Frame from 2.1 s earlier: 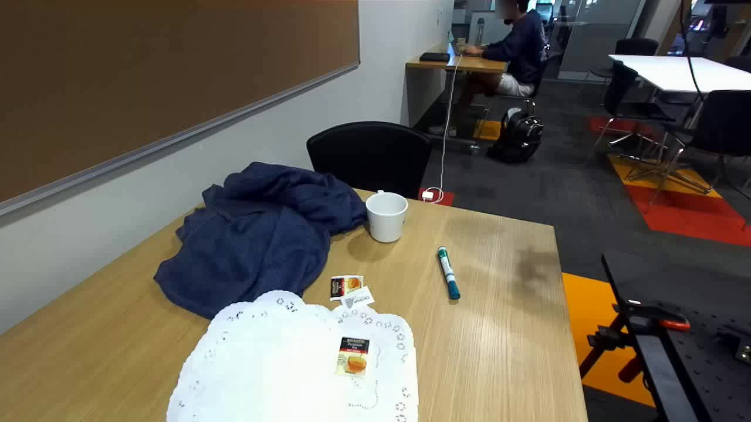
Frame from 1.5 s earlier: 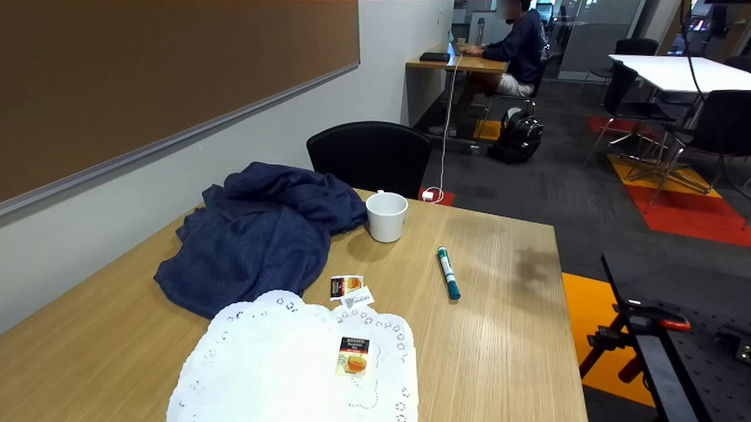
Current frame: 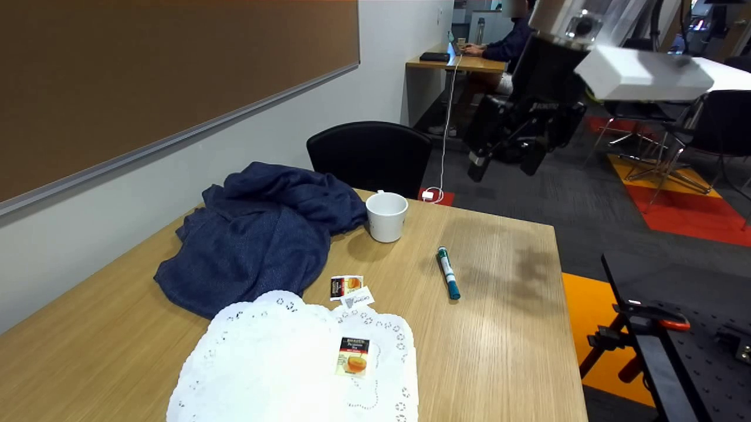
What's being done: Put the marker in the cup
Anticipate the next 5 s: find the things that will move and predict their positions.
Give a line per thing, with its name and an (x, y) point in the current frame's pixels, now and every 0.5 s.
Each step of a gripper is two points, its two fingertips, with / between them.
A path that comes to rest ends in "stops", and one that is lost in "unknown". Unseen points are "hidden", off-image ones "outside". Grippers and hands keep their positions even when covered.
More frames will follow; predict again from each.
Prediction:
green and white marker: (448, 273) (448, 273) (448, 273) (448, 273) (448, 273) (448, 273) (448, 273) (447, 270) (458, 244) (480, 199) (486, 168)
gripper: (522, 170)/(474, 176) (521, 207)/(474, 212) (517, 212)/(471, 217) (508, 213)/(462, 216) (495, 234)/(450, 234) (480, 253)/(436, 252) (465, 266)/(432, 265) (451, 268)/(442, 268) (452, 252)/(443, 254) (488, 199)/(481, 204) (475, 164)/(471, 170)

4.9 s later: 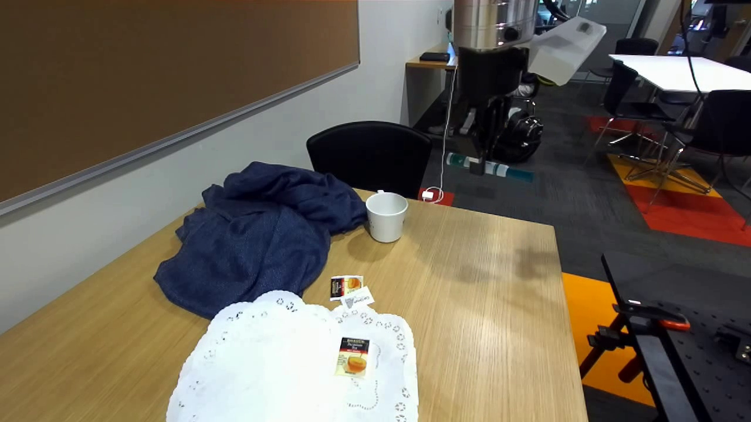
green and white marker: (489, 168) (476, 168) (460, 166) (440, 158) (429, 158) hidden hidden hidden hidden hidden hidden
gripper: (481, 167)/(476, 173) (467, 167)/(464, 174) (450, 163)/(444, 168) (437, 152)/(428, 157) (425, 147)/(415, 149) (415, 136)/(406, 135) (428, 145)/(418, 145) (418, 161)/(409, 161) (410, 163)/(401, 163) (407, 159)/(388, 161) (413, 156)/(373, 161)

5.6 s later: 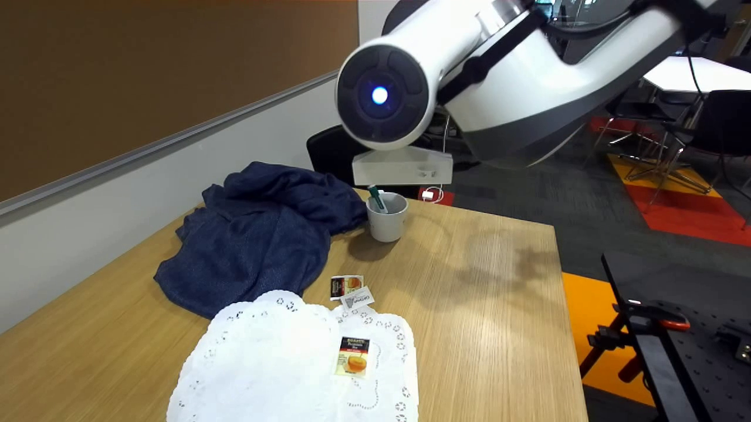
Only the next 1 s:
gripper: (421, 114)/(374, 118) (441, 96)/(388, 100) (444, 102)/(389, 107)

